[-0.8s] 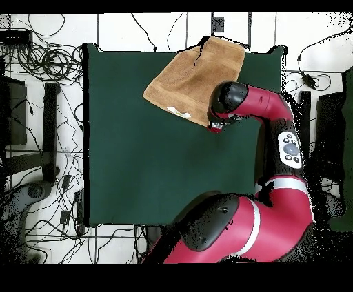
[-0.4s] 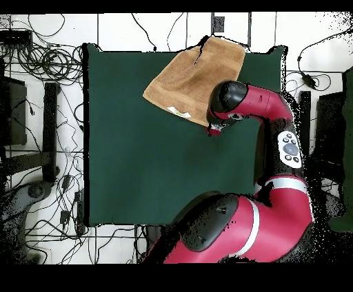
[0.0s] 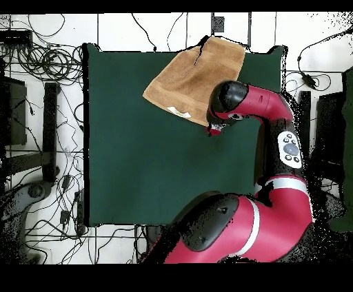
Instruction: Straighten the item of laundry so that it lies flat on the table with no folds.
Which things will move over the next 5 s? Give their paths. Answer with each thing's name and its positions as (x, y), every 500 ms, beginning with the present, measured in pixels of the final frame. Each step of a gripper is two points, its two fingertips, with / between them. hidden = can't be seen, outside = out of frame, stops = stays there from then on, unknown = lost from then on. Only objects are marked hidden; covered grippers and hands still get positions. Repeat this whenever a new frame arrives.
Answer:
gripper: (211, 135)/(213, 126) (211, 134)/(214, 126) (211, 133)/(214, 125) (214, 124)/(214, 124) (214, 124)/(214, 124) (214, 125)/(214, 125) (213, 126)/(213, 126) (212, 129)/(212, 129) (209, 133)/(209, 133) (208, 132)/(208, 132) (209, 130)/(209, 130)

